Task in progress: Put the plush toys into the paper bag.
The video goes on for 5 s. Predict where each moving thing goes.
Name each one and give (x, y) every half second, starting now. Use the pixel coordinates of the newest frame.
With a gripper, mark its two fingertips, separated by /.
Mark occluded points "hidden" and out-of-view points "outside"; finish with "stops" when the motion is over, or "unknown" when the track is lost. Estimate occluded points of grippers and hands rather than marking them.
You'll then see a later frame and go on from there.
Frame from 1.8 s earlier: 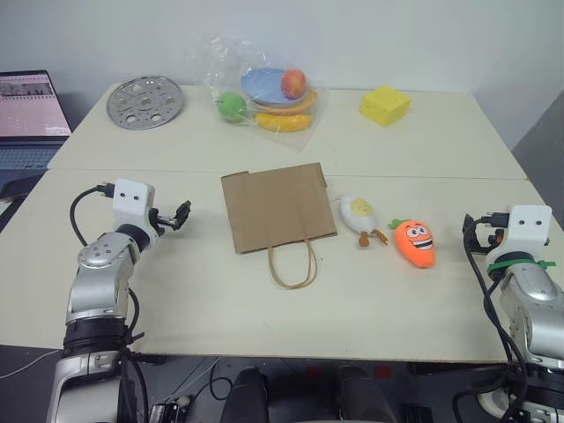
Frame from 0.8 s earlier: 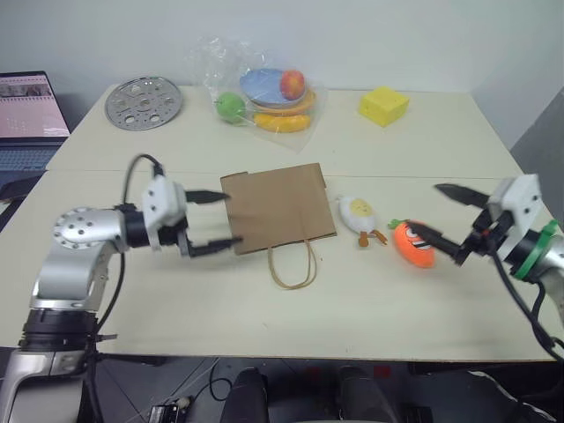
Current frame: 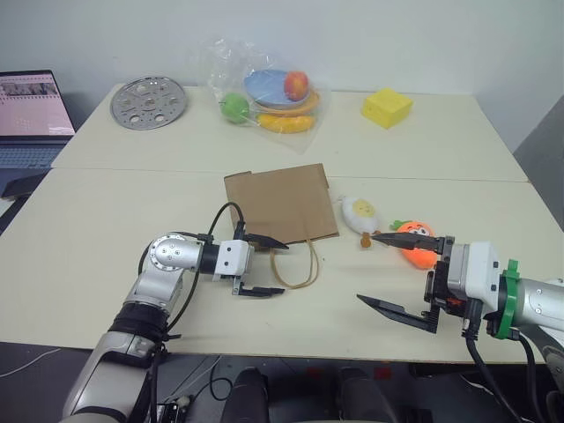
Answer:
brown paper bag: (279, 209) (279, 209) (288, 198) (295, 191) (292, 193) (280, 195) (272, 187) (272, 181) (270, 178) stops
left gripper: (289, 248)/(285, 291) (293, 256)/(292, 268) (301, 213)/(302, 217) (306, 178)/(308, 182) (308, 172)/(310, 175) (284, 109)/(287, 113) (267, 72)/(269, 76) (268, 92)/(270, 96) (269, 112)/(271, 116) (268, 116)/(271, 120) (270, 119)/(272, 123)
right gripper: (357, 295)/(371, 237) (361, 279)/(379, 224) (351, 245)/(375, 200) (332, 215)/(350, 191) (297, 205)/(300, 201) (288, 226)/(293, 221) (280, 226)/(287, 220) (272, 206)/(290, 188) (314, 202)/(342, 181) (356, 217)/(384, 200) (356, 218)/(368, 210)

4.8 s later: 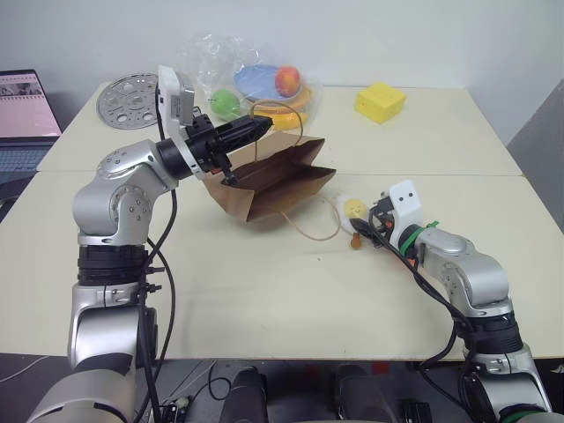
fried egg plush toy: (354, 217) (338, 205) (312, 188) (300, 189) (288, 190) (279, 193) (278, 199) stops
orange carrot plush toy: (414, 242) (414, 242) (414, 242) hidden hidden hidden (414, 242) (414, 241) (364, 216) (321, 194) (308, 185)
left gripper: (270, 119)/(272, 123) (270, 119)/(273, 123) (270, 119)/(273, 123) (272, 119)/(274, 122) (276, 120)/(278, 123) (278, 122)/(281, 125) (276, 127)/(279, 130) (277, 129)/(279, 132) (278, 127)/(281, 131) stops
right gripper: (351, 221)/(375, 205) (342, 207)/(352, 200) (318, 190)/(326, 184) (304, 189)/(316, 180) (290, 189)/(310, 176) (300, 198)/(328, 181) (389, 239)/(424, 221) (405, 254)/(432, 243) (362, 230)/(379, 222) (325, 209)/(335, 202) (307, 198)/(321, 187)

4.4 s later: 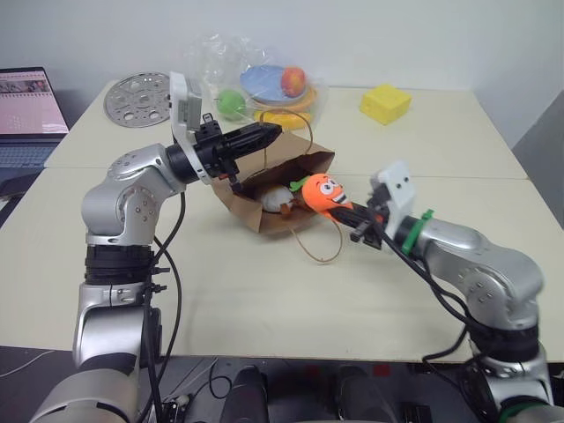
brown paper bag: (276, 183) (275, 184) (275, 184) (274, 184) (273, 186) (272, 183) (271, 178) (282, 182) (282, 195) (279, 199) (277, 199)
fried egg plush toy: (277, 198) (276, 197) (275, 196) (273, 194) (271, 198) (270, 195) (269, 190) (279, 189) hidden hidden hidden
orange carrot plush toy: (323, 196) (311, 187) (298, 178) (288, 170) (285, 172) (285, 171) (285, 168) (295, 172) (293, 183) (287, 191) (285, 191)
left gripper: (279, 126)/(282, 130) (281, 126)/(284, 130) (282, 126)/(285, 130) (284, 126)/(286, 130) (284, 127)/(286, 131) (282, 127)/(285, 130) (280, 127)/(282, 130) (275, 124)/(278, 128) (276, 124)/(279, 128) (285, 159)/(286, 162) (267, 155)/(279, 172)
right gripper: (329, 211)/(337, 205) (311, 200)/(324, 190) (293, 189)/(310, 174) (281, 180)/(303, 154) (333, 234)/(362, 218) (336, 227)/(358, 217) (332, 199)/(344, 193) (329, 152)/(331, 148) (305, 145)/(308, 143) (317, 160)/(319, 157) (308, 160)/(313, 156)

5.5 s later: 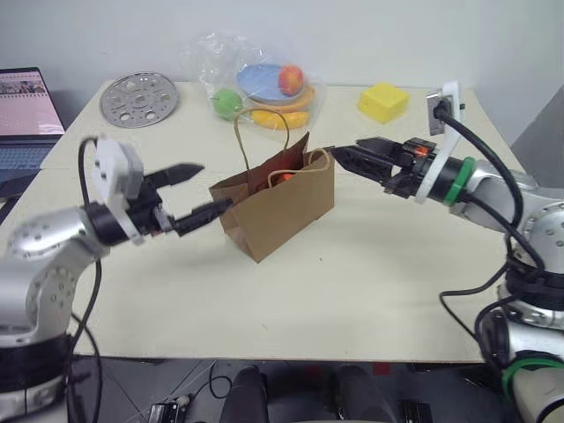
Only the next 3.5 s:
brown paper bag: (277, 199) (279, 199) (282, 199) (285, 197) (294, 200) (320, 231) (323, 234) (323, 234)
orange carrot plush toy: (285, 191) (288, 191) (290, 191) hidden hidden hidden (338, 229) (338, 229)
left gripper: (204, 167)/(234, 202) (230, 189)/(258, 220) (240, 192)/(265, 214) (250, 199)/(258, 206) (257, 196)/(262, 201) (274, 212)/(276, 221) (262, 208)/(266, 234) (224, 189)/(233, 223)
right gripper: (330, 151)/(356, 142) (325, 203)/(342, 161) (327, 211)/(341, 163) (327, 203)/(344, 157) (341, 200)/(359, 157) (389, 203)/(402, 154) (379, 199)/(393, 151) (384, 198)/(397, 154)

